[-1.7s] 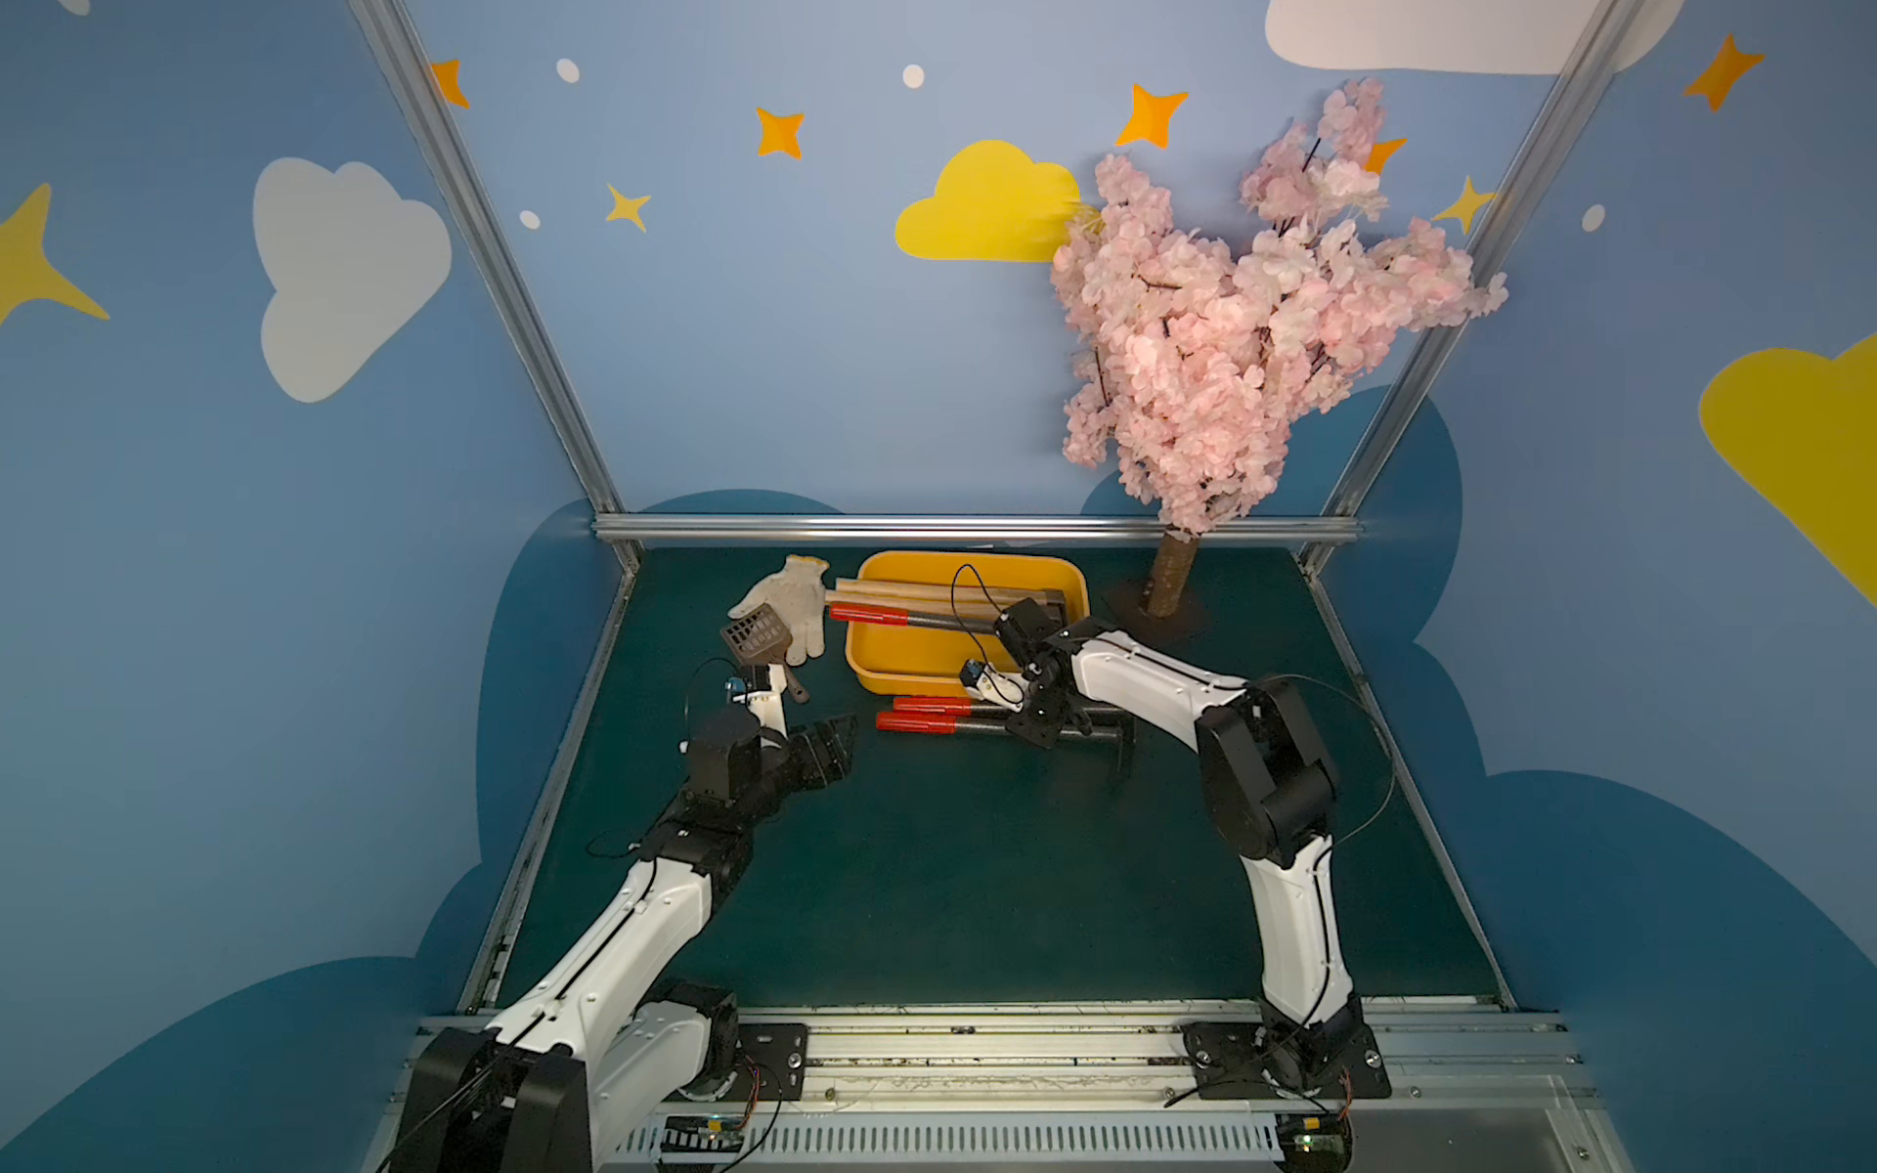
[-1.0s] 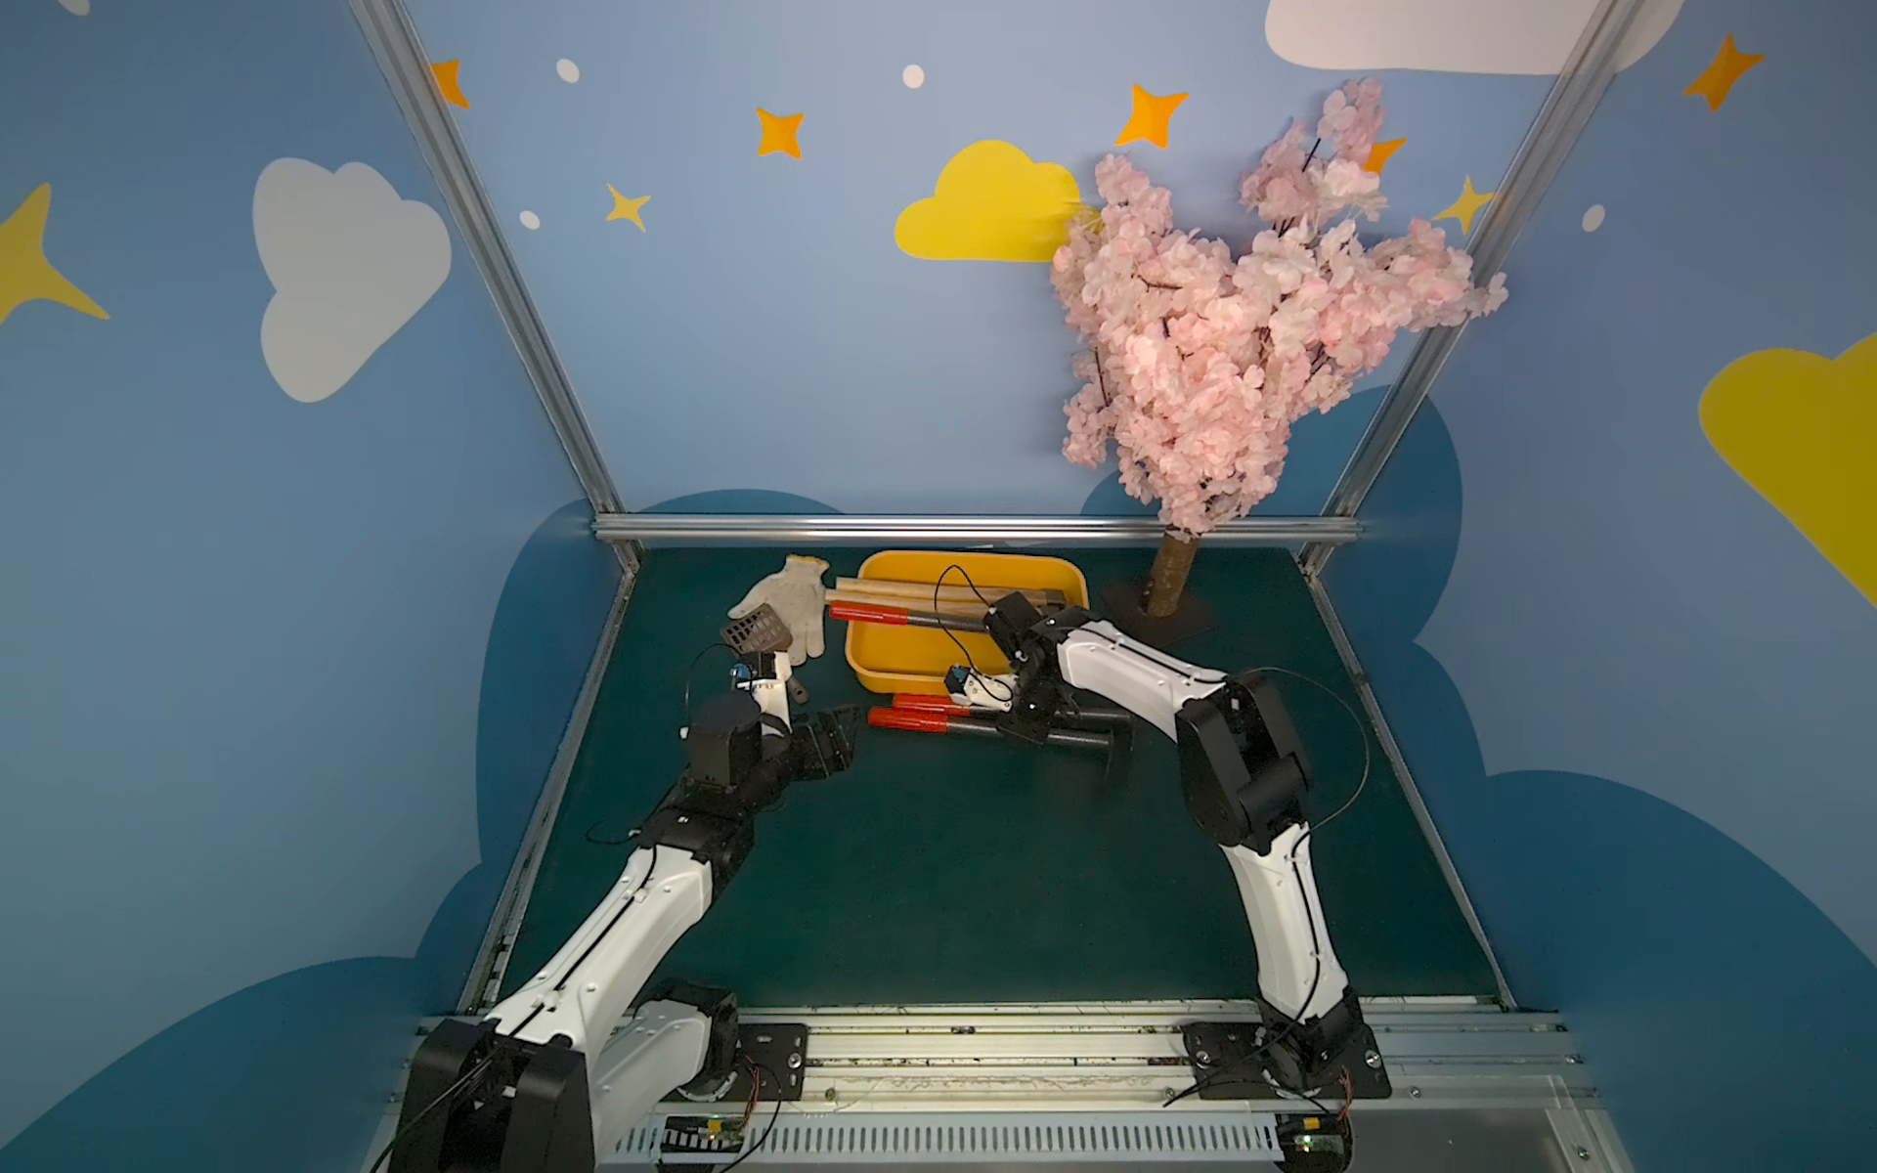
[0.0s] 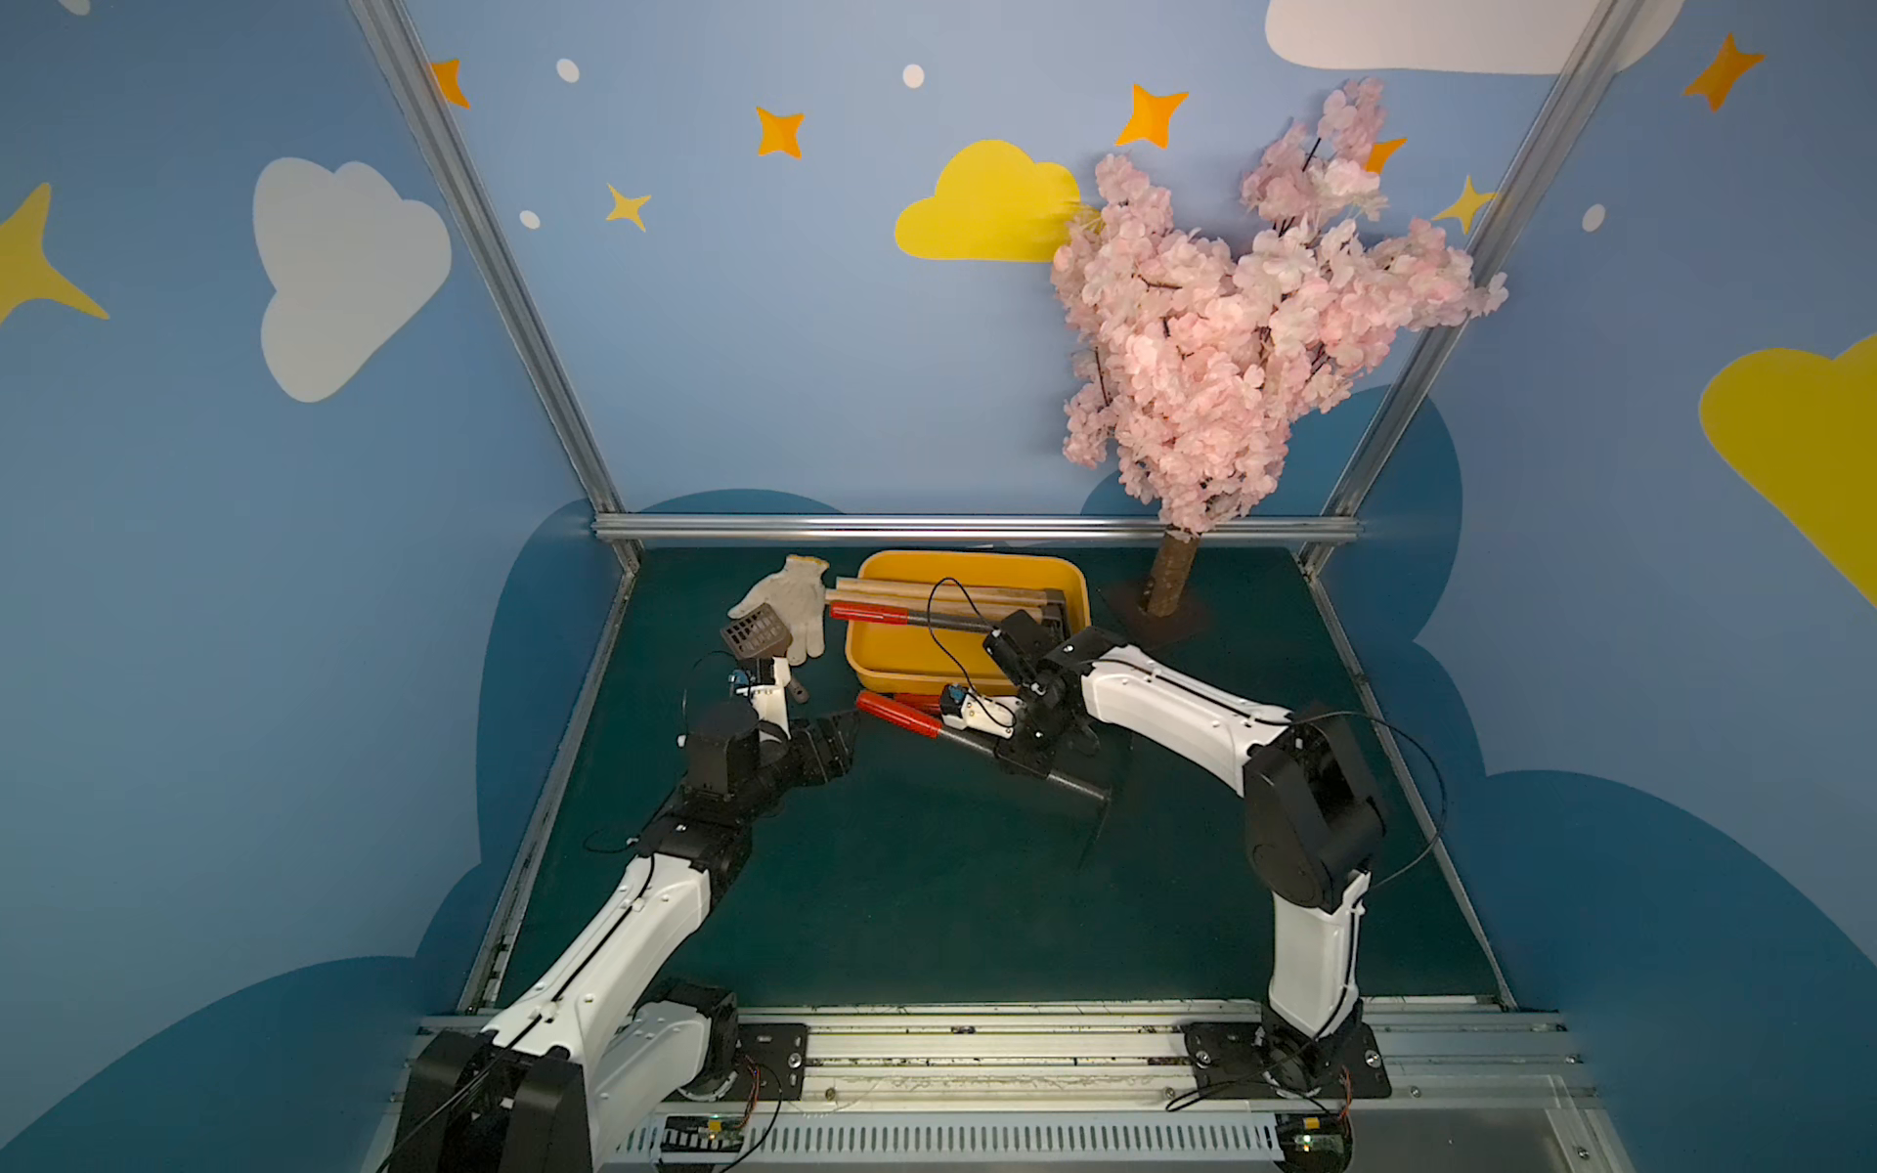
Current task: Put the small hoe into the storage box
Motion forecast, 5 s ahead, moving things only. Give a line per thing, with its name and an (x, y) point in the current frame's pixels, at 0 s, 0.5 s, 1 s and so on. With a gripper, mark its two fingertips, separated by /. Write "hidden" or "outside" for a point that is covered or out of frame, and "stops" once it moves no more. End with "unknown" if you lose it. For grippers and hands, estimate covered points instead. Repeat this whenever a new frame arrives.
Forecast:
small hoe with red grip: (991, 757) (979, 757) (967, 755) (958, 747) (947, 748) (935, 754) (928, 759) (927, 762) (927, 761) (930, 751) (954, 740)
left gripper: (848, 716)/(856, 760) (868, 711)/(877, 750) (886, 705)/(895, 739) (890, 688)/(897, 713) (878, 691)/(884, 714) (852, 708)/(856, 731) (837, 726)/(838, 750) (835, 734)/(835, 757) (833, 737)/(833, 760) (833, 742)/(836, 765) (841, 750)/(847, 776)
right gripper: (1012, 771)/(1021, 751) (1001, 773)/(1011, 752) (990, 774)/(1003, 753) (984, 769)/(998, 747) (1007, 747)/(1009, 719) (1041, 753)/(1032, 718) (1059, 789)/(1052, 751) (1048, 800)/(1045, 766) (1036, 794)/(1036, 765) (1041, 764)/(1038, 738) (1066, 727)/(1057, 706)

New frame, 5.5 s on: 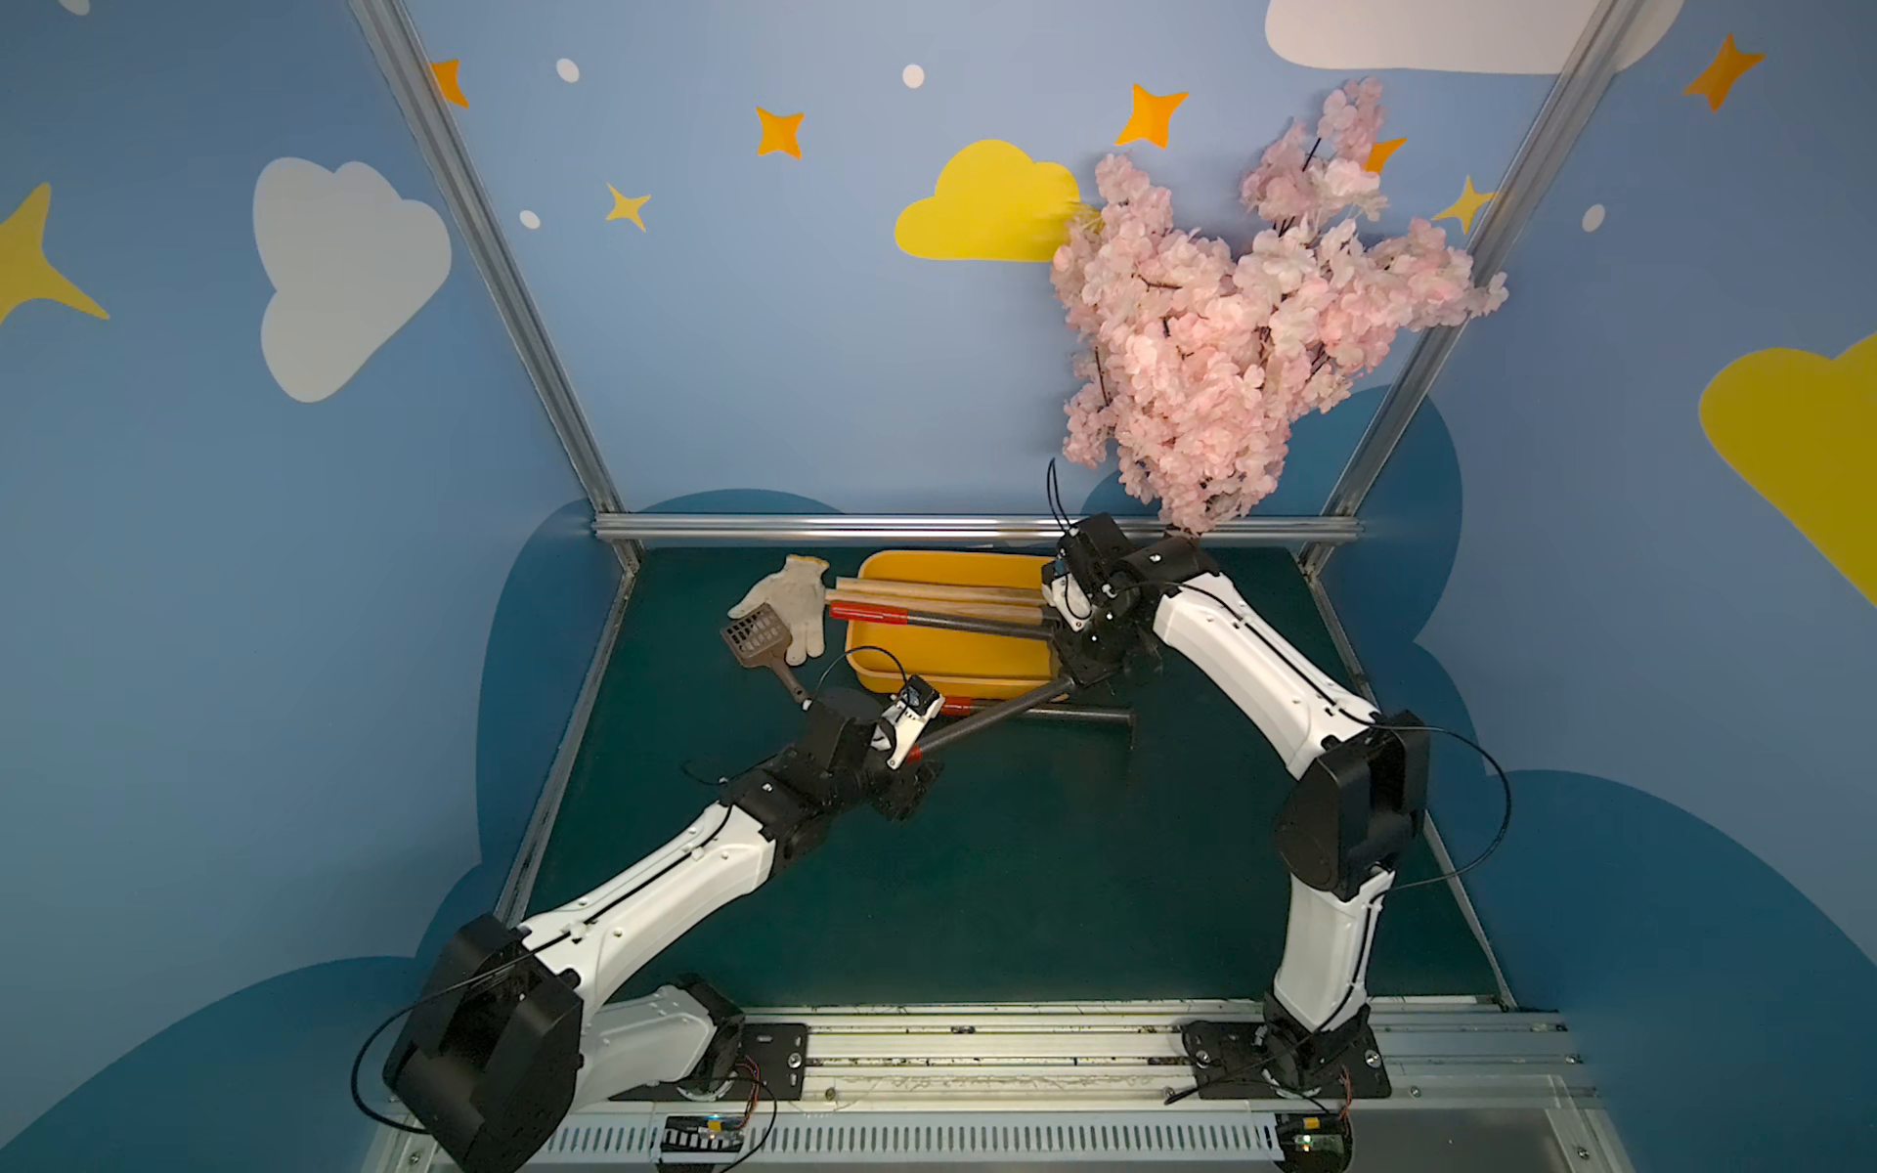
small hoe with red grip: (982, 721) (988, 723) (989, 724) (984, 721) (990, 719) (1000, 724) (1000, 730) (965, 680) (944, 661) stops
left gripper: (906, 757)/(924, 789) (912, 768)/(928, 796) (914, 775)/(929, 801) (909, 779)/(924, 804) (910, 777)/(925, 804) (915, 777)/(930, 804) (924, 754)/(938, 789) (833, 704)/(839, 751) (814, 714)/(820, 763) stops
right gripper: (1079, 689)/(1067, 672) (1081, 687)/(1069, 670) (1087, 686)/(1075, 664) (1112, 686)/(1098, 645) (1133, 692)/(1120, 644) (1120, 677)/(1103, 639) (1115, 698)/(1100, 672) (1082, 672)/(1073, 651) (1057, 661)/(1053, 641) stops

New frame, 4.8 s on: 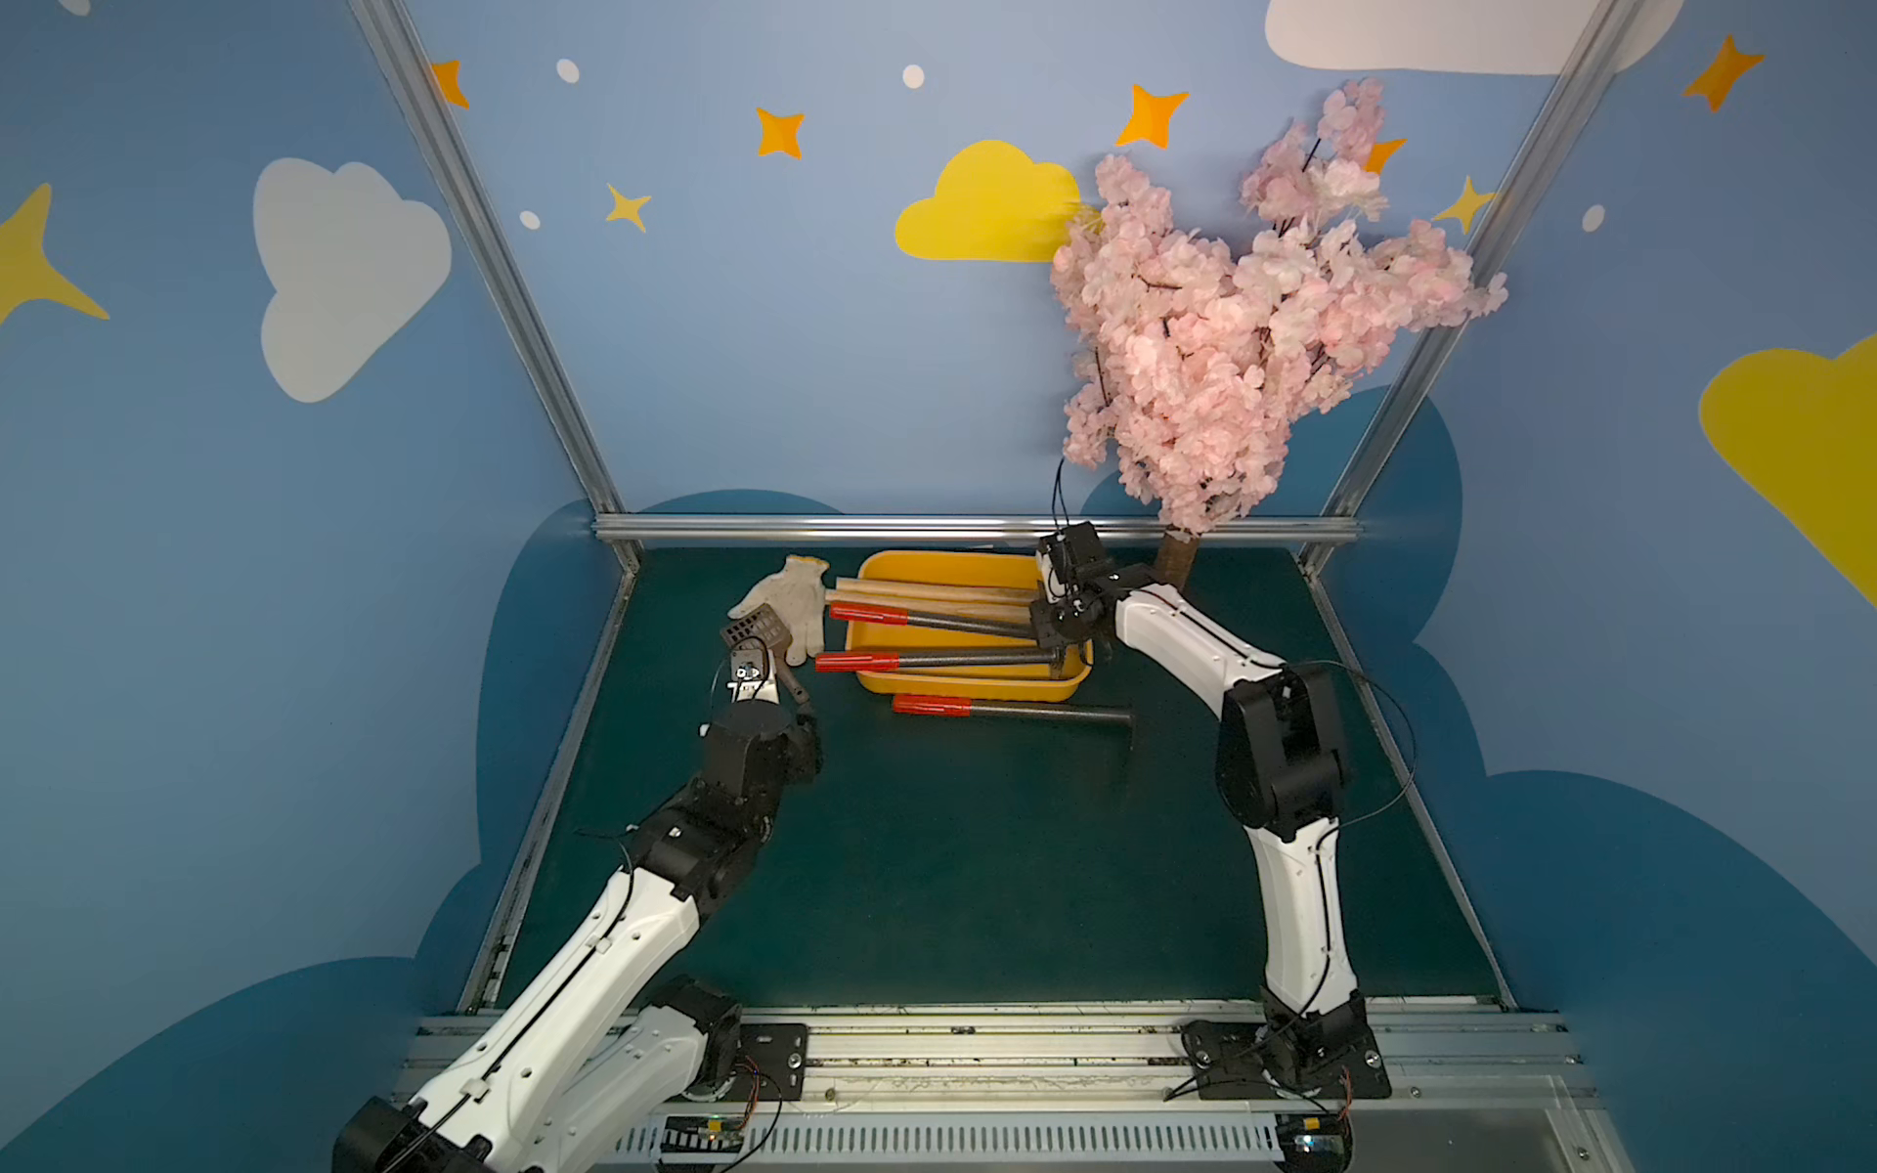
left gripper: (810, 721)/(815, 771) (810, 718)/(815, 768) (810, 718)/(815, 768) (810, 720)/(815, 770) (813, 721)/(820, 770) (820, 721)/(829, 768) (819, 722)/(825, 770) (820, 724)/(826, 775) (874, 754)/(883, 802) (932, 764)/(947, 806) (947, 758)/(963, 792)
right gripper: (1050, 663)/(1047, 642) (1053, 666)/(1050, 645) (1050, 669)/(1044, 642) (1068, 644)/(1060, 612) (1093, 664)/(1085, 627) (1124, 751)/(1118, 710) (1119, 746)/(1116, 707) (1132, 730)/(1127, 701) (1141, 701)/(1134, 675) (1135, 686)/(1124, 660) (1127, 683)/(1116, 656)

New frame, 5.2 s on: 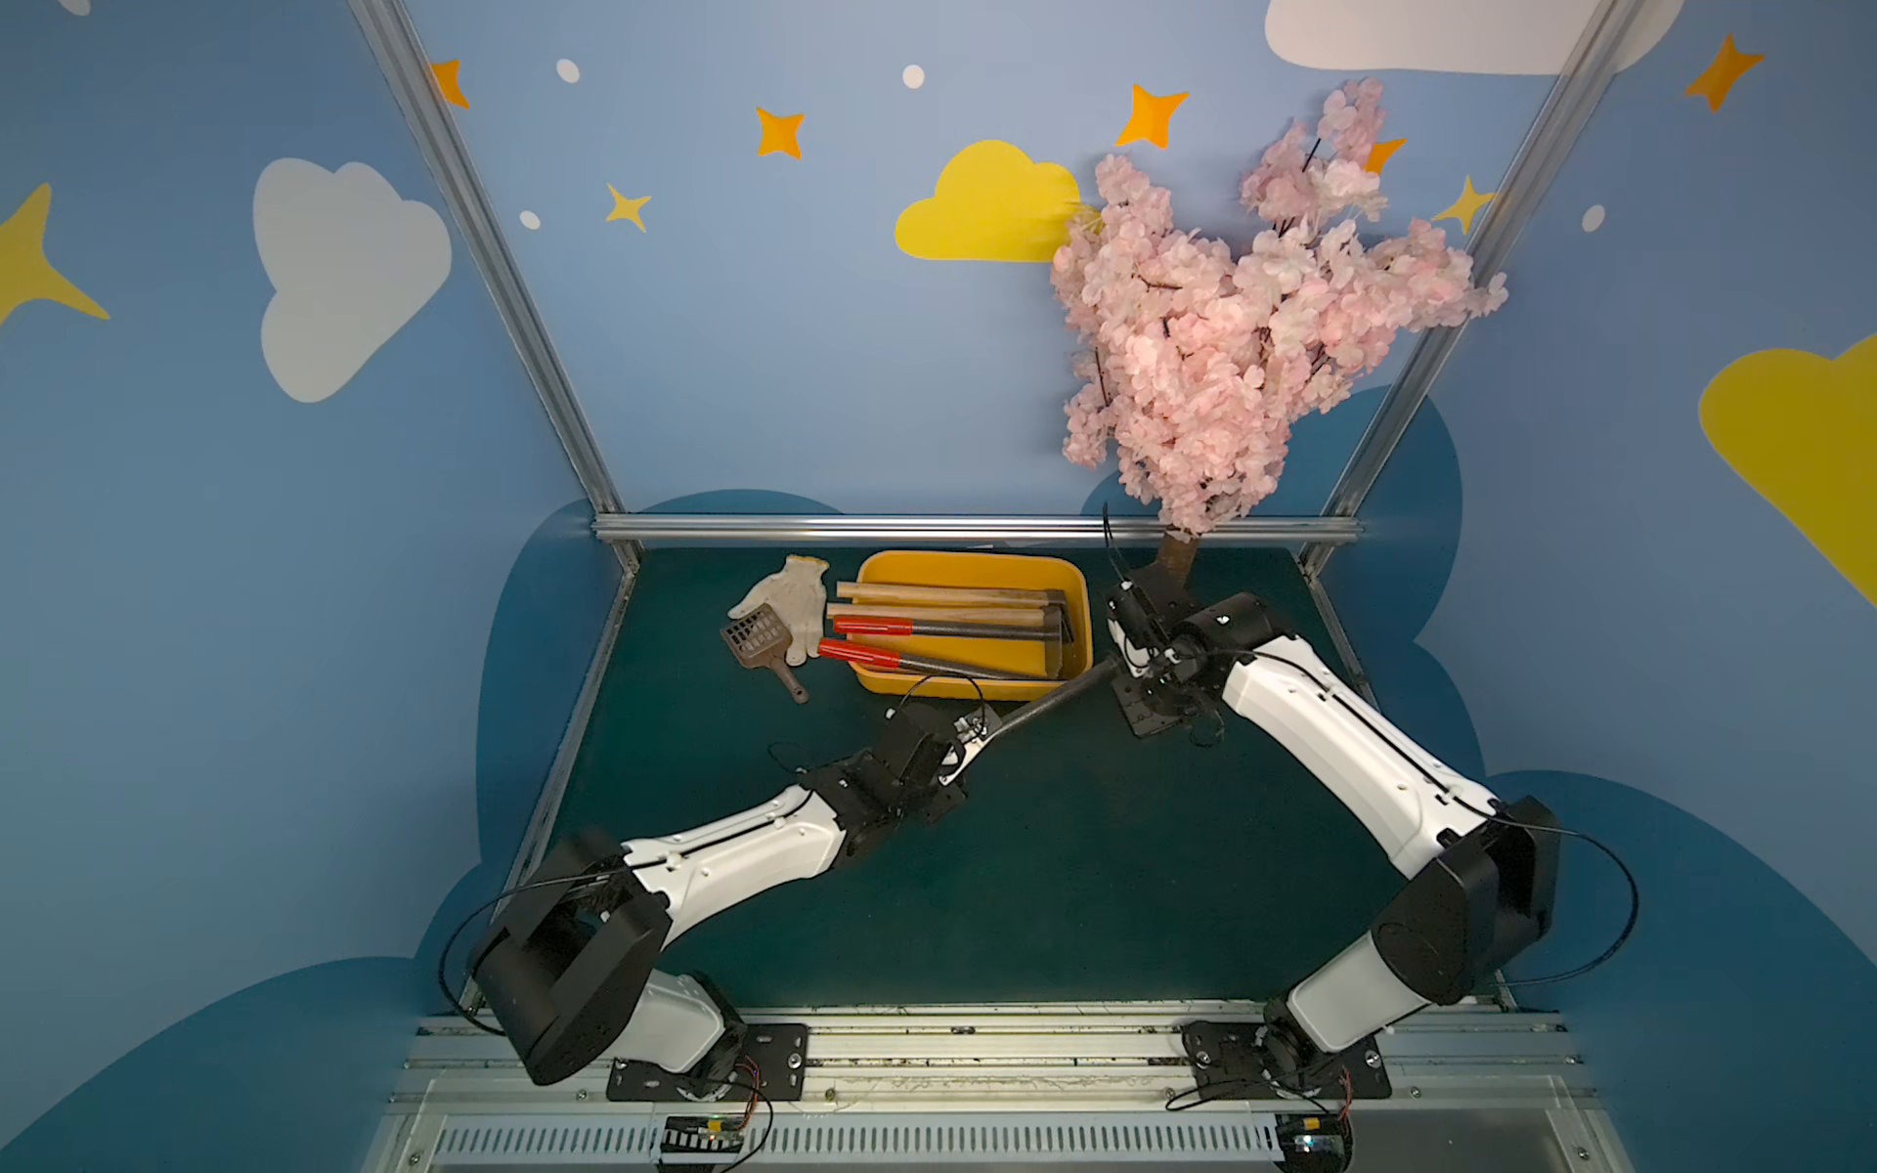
small hoe with red grip: (1018, 718) (1017, 715) (1015, 709) (1015, 747) (1010, 745) (985, 688) (956, 657) stops
left gripper: (947, 760)/(962, 789) (941, 767)/(956, 790) (926, 777)/(941, 798) (923, 804)/(938, 824) (918, 788)/(934, 815) (898, 734)/(921, 773) (863, 726)/(894, 762) stops
right gripper: (1126, 680)/(1115, 654) (1137, 703)/(1124, 666) (1159, 735)/(1150, 685) (1149, 730)/(1137, 682) (1137, 719)/(1124, 685) (1104, 671)/(1096, 650) (1071, 642)/(1065, 622) (1058, 646)/(1052, 625) stops

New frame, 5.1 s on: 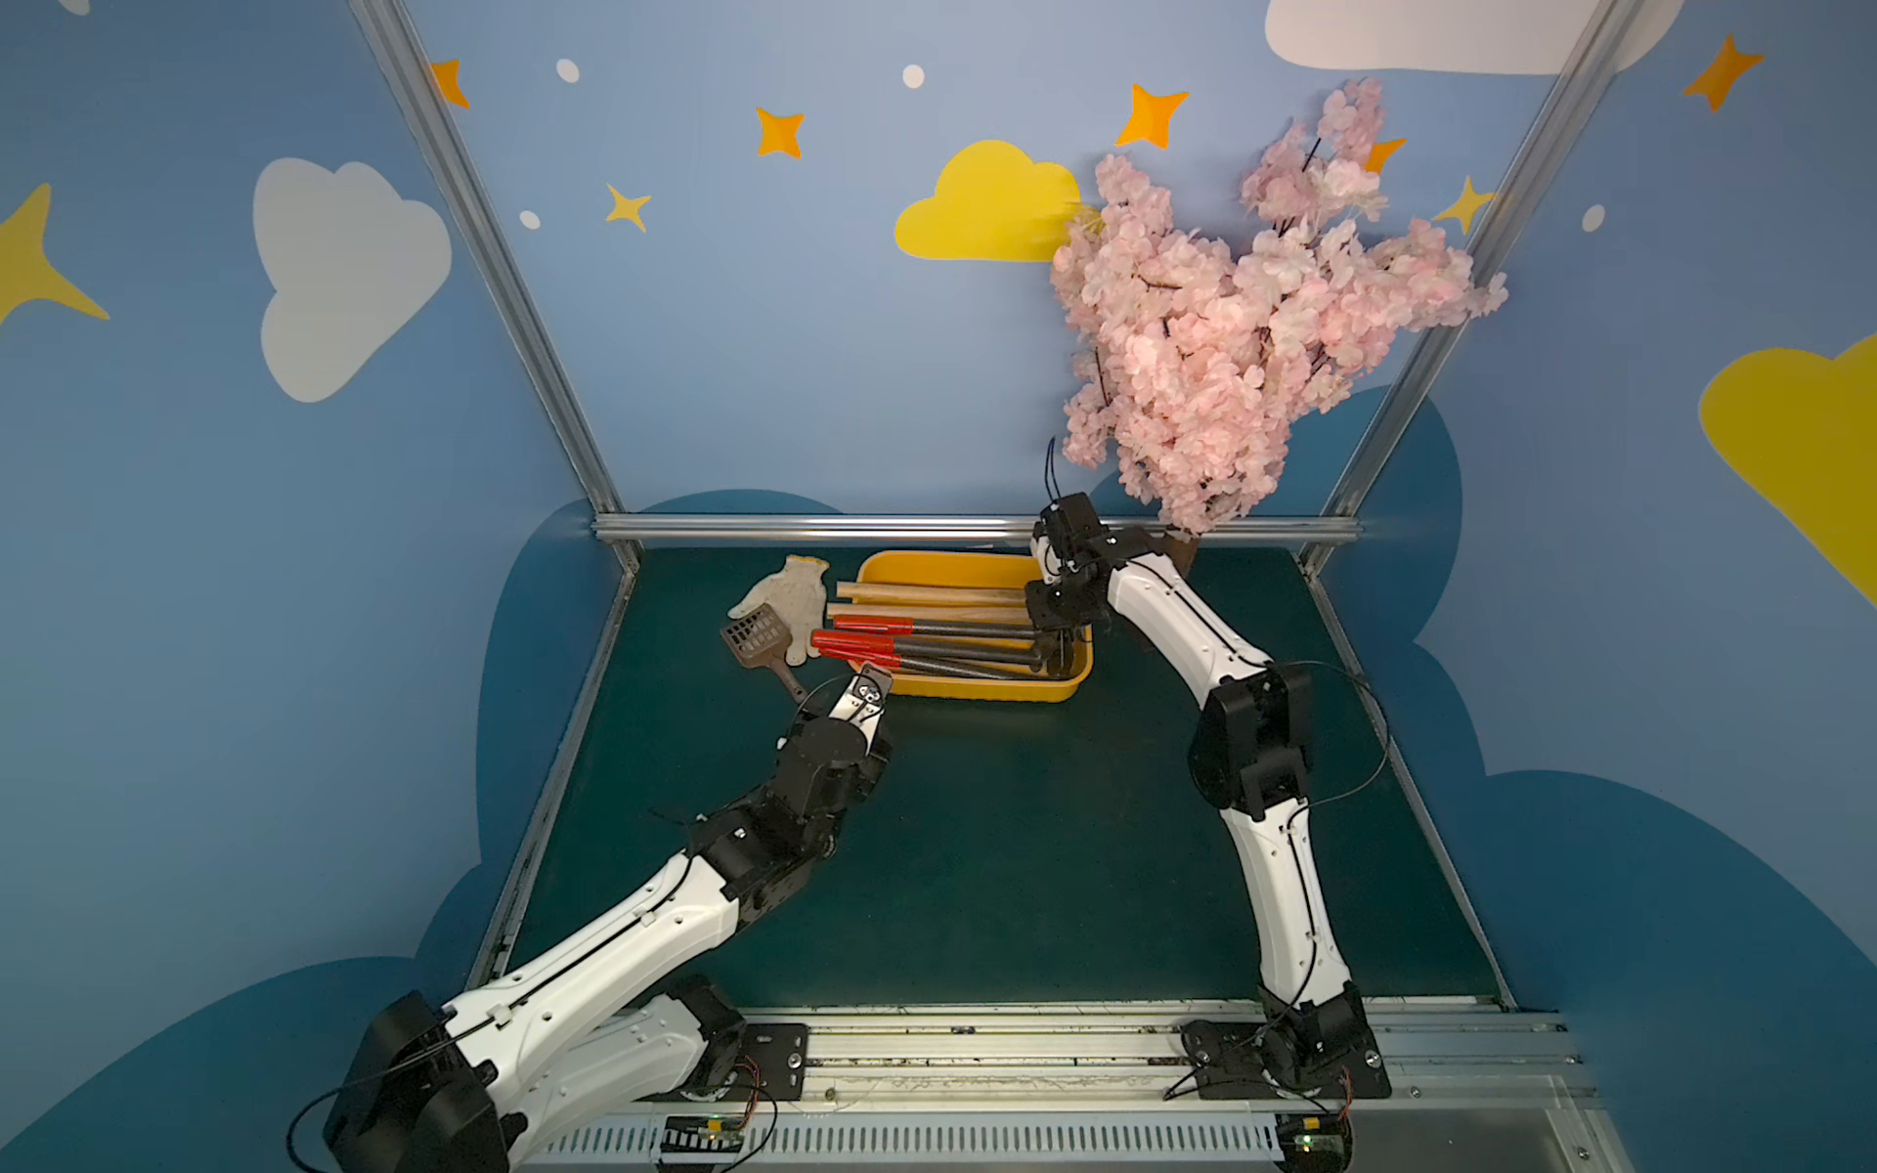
left gripper: (853, 721)/(889, 757) (855, 722)/(888, 758) (827, 732)/(835, 778) (782, 752)/(788, 795) (781, 748)/(786, 789) (787, 734)/(791, 773) stops
right gripper: (1047, 645)/(1038, 616) (1057, 606)/(1049, 573) (1086, 682)/(1078, 640) (1180, 777)/(1183, 731) (1186, 761)/(1189, 718) stops

